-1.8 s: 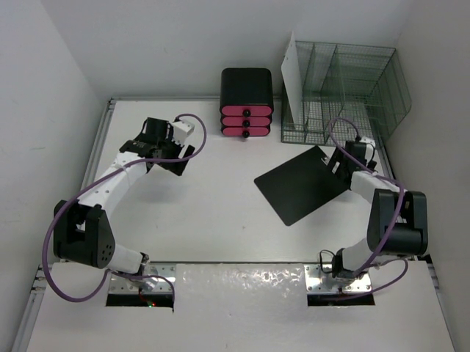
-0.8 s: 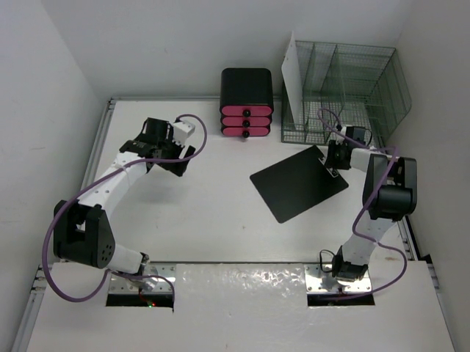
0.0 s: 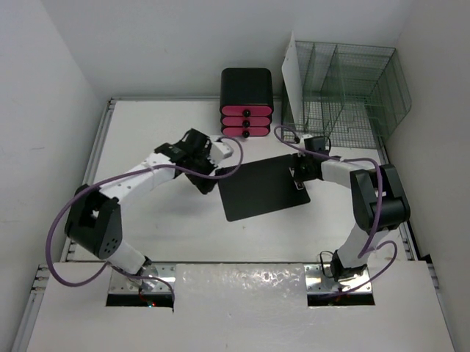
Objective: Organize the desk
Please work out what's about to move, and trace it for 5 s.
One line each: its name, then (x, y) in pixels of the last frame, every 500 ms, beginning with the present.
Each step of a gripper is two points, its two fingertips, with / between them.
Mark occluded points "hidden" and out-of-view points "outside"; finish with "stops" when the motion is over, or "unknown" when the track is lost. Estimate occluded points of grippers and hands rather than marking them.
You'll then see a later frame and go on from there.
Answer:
black clipboard: (263, 187) (257, 191) (253, 194) (251, 193) (252, 193) (254, 194) (254, 187) (254, 178) (252, 170) (249, 162) (249, 164)
robot's left gripper: (197, 173)/(210, 189) (216, 163)/(228, 179) (225, 161)/(237, 178) (235, 148)/(246, 165) (240, 158)/(249, 173) (245, 171)/(248, 176) (248, 173)/(249, 174) (248, 160)/(248, 161) (254, 140)/(254, 141) (252, 147)/(252, 148) (252, 148)/(252, 149)
robot's right gripper: (295, 178)/(300, 178) (289, 187)/(294, 186) (286, 182)/(291, 181) (286, 181)/(291, 180) (287, 179)/(292, 178) (288, 178)/(293, 177) (282, 179)/(300, 175) (301, 165)/(316, 172) (298, 164)/(309, 171) (304, 157)/(321, 162) (296, 142)/(309, 135)

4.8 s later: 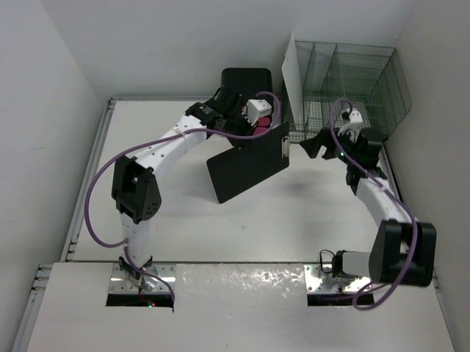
black clipboard: (250, 162) (248, 166) (246, 165) (244, 158) (250, 153) (261, 143) (264, 127) (264, 118) (264, 119) (264, 124) (261, 128)
robot's left gripper: (252, 147)/(253, 148) (251, 153)/(251, 154) (251, 151)/(251, 152) (241, 133)/(249, 154) (222, 115)/(234, 140) (216, 118)/(230, 145) (234, 160)/(243, 186) (214, 154)/(224, 171) (233, 152)/(232, 167) (222, 150)/(223, 166) (231, 137)/(232, 152)
robot's right gripper: (301, 142)/(318, 139) (287, 155)/(300, 142) (280, 161)/(281, 160) (277, 163)/(277, 162) (283, 153)/(283, 152) (286, 151)/(287, 151) (287, 132)/(288, 132) (287, 124)/(288, 124) (288, 131)/(289, 131) (288, 134)/(289, 134) (286, 139)/(287, 139)

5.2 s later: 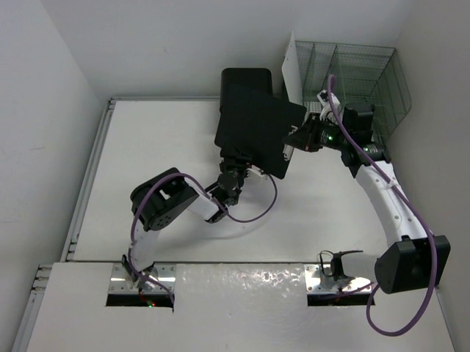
black clipboard: (259, 130) (260, 137) (258, 130) (256, 122) (260, 111) (290, 145) (294, 150) (312, 136) (326, 111) (326, 89) (325, 79)
robot's left gripper: (230, 138)/(230, 148) (230, 147)/(230, 148) (228, 138)/(228, 138) (230, 142)/(231, 142) (234, 146)/(236, 159) (221, 150)/(231, 165) (221, 150)/(234, 169) (209, 148)/(225, 165) (199, 142)/(217, 158) (190, 140)/(208, 154) (178, 142)/(197, 155)
robot's right gripper: (284, 140)/(285, 140) (283, 140)/(287, 140) (267, 147)/(281, 148) (276, 139)/(276, 139) (283, 128)/(283, 128) (292, 117)/(293, 117) (298, 118)/(298, 118) (311, 101)/(312, 101) (327, 64)/(328, 64) (333, 44)/(333, 44) (333, 29)/(333, 29)

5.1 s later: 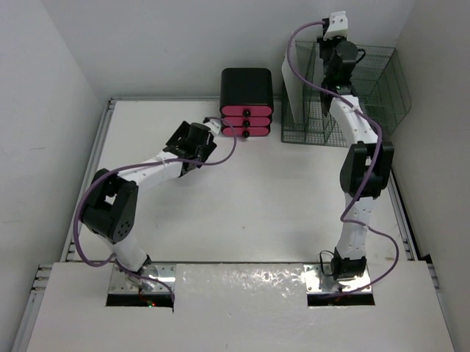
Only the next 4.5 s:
black clipboard: (325, 77) (330, 76) (335, 75) (330, 71) (326, 63) (325, 75) (321, 82) (317, 84) stops
robot's left gripper: (175, 141)/(194, 155) (177, 138)/(195, 151) (177, 138)/(196, 151) (177, 138)/(196, 151) (175, 136)/(194, 150) (172, 136)/(192, 149) (171, 136)/(190, 149) (171, 137)/(191, 149) (149, 129)/(172, 138) (131, 149)/(154, 154)
robot's right gripper: (330, 31)/(331, 31) (338, 45)/(338, 45) (343, 53)/(347, 52) (339, 52)/(340, 52) (335, 44)/(335, 44) (332, 63)/(333, 62) (325, 68)/(343, 67) (328, 63)/(356, 62) (347, 104)/(373, 114) (334, 173)/(351, 191)

